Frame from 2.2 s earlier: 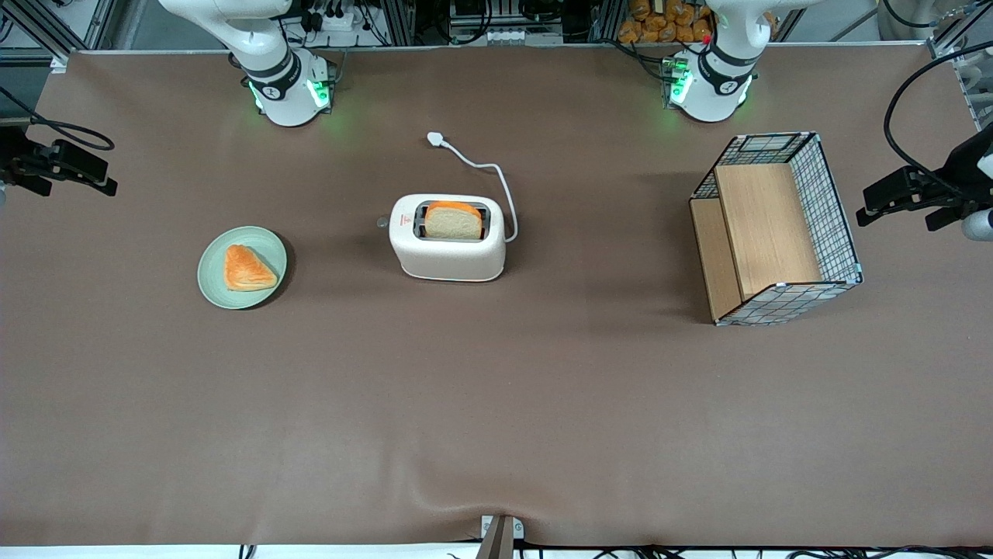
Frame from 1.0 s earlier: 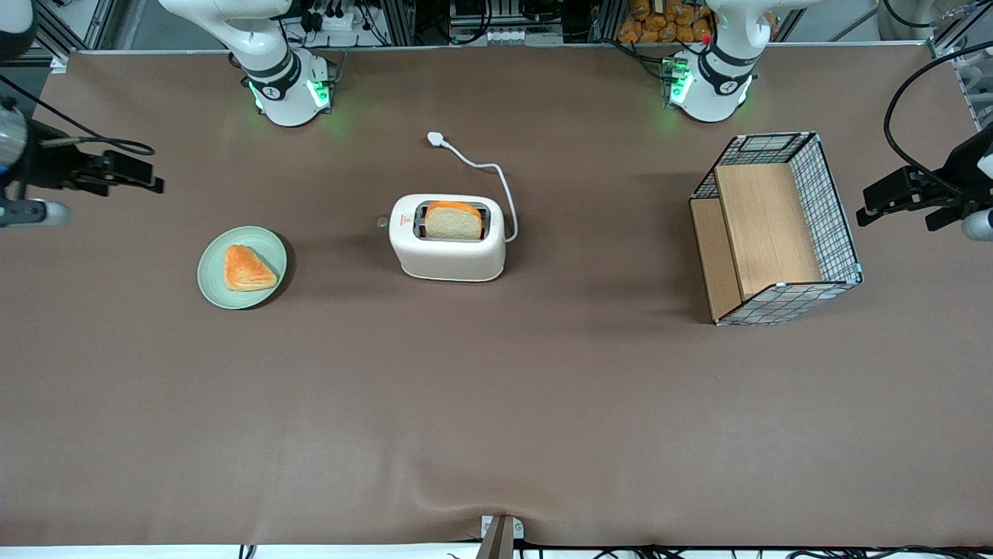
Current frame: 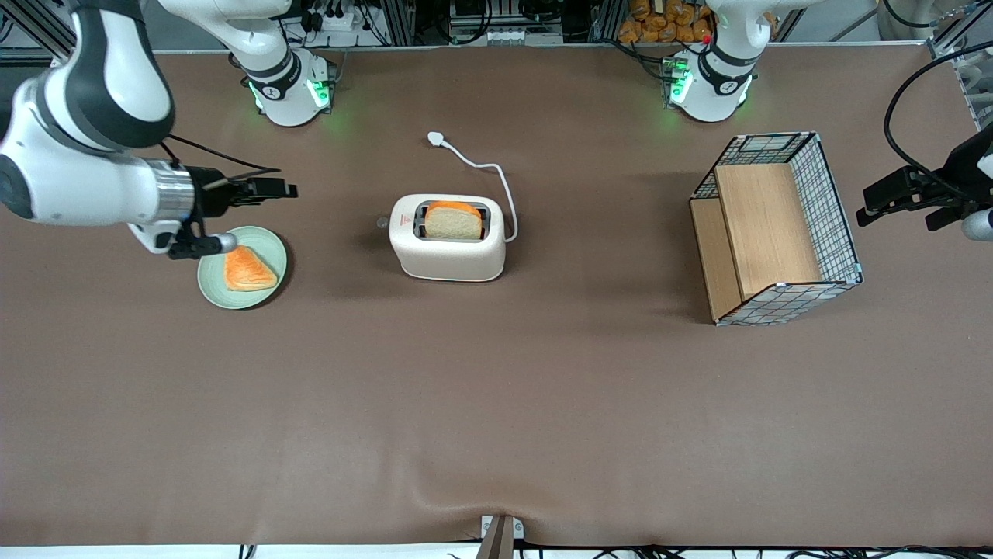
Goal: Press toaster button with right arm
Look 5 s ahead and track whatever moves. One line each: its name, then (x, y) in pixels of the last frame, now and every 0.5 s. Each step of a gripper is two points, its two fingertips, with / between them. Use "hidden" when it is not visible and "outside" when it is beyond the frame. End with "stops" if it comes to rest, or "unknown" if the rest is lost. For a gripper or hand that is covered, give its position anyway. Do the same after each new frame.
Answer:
gripper: (261, 198)/(296, 190) (303, 200)/(335, 193) (347, 200)/(353, 199) (361, 212)/(361, 212) (371, 217)/(371, 217) (378, 214)/(378, 214) (382, 215)/(382, 215) (385, 219)/(385, 219) (388, 225)/(388, 225) stops

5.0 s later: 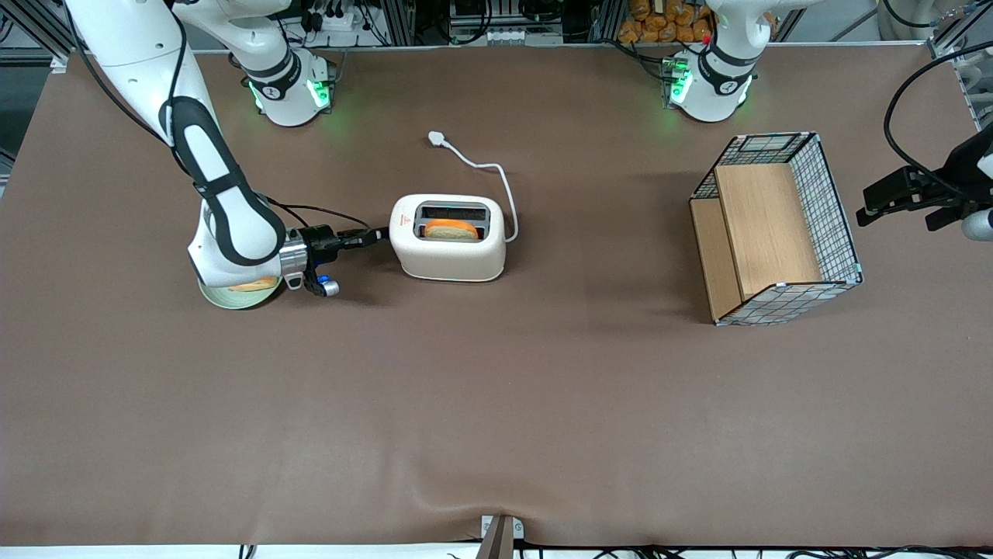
gripper: (391, 231)/(391, 231) (391, 231)/(391, 231) (387, 246)/(387, 246) (347, 274)/(358, 274) (290, 304)/(320, 293) (222, 309)/(260, 295) (146, 262)/(196, 254) (102, 220)/(160, 215) (71, 184)/(131, 186) (48, 174)/(109, 178) (49, 179)/(112, 183)

